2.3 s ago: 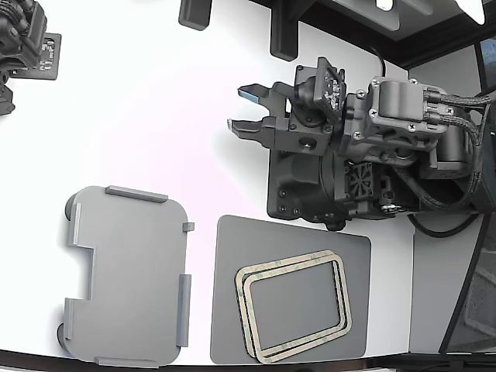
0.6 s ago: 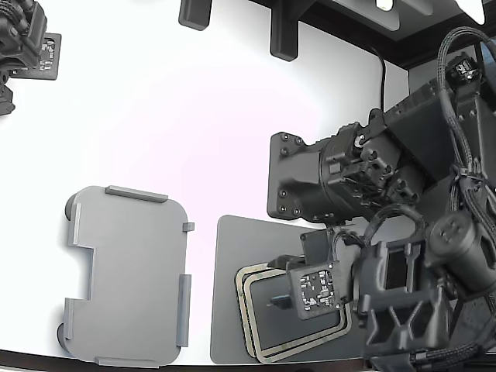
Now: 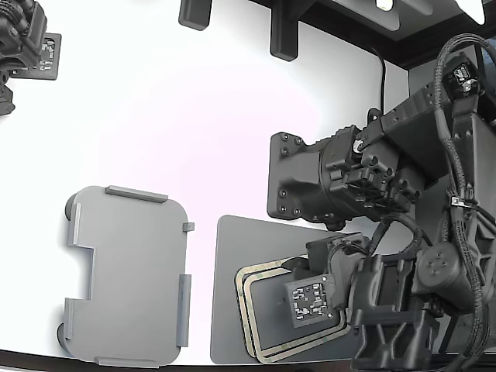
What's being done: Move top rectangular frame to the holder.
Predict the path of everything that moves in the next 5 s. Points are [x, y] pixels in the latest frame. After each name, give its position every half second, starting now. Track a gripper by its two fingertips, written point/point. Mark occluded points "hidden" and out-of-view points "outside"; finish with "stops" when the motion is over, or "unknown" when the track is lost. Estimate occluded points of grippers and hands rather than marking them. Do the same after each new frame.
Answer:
beige rectangular frame: [298, 306] [298, 306] [298, 306] [298, 306] [300, 307] [293, 307] [247, 308] [201, 308] [159, 305] [132, 287] [130, 282]
right gripper: [284, 301]/[282, 266] [281, 295]/[277, 261] [275, 291]/[270, 259] [273, 280]/[267, 266] [273, 277]/[269, 269] [269, 275]/[266, 271] [244, 272]/[243, 271] [220, 269]/[220, 272] [196, 263]/[197, 269] [171, 247]/[173, 253] [168, 244]/[170, 251]

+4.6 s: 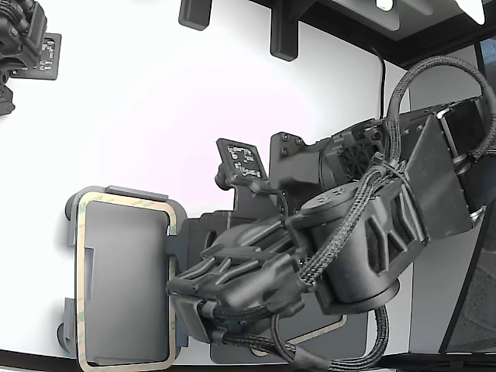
right gripper: [167, 243]/[168, 250] [169, 244]/[171, 251] [172, 243]/[174, 250] [174, 243]/[175, 250] [176, 244]/[177, 251] [175, 243]/[177, 250] [174, 243]/[176, 251] [196, 186]/[191, 202] [217, 129]/[206, 153] [235, 84]/[220, 114] [239, 87]/[226, 119]

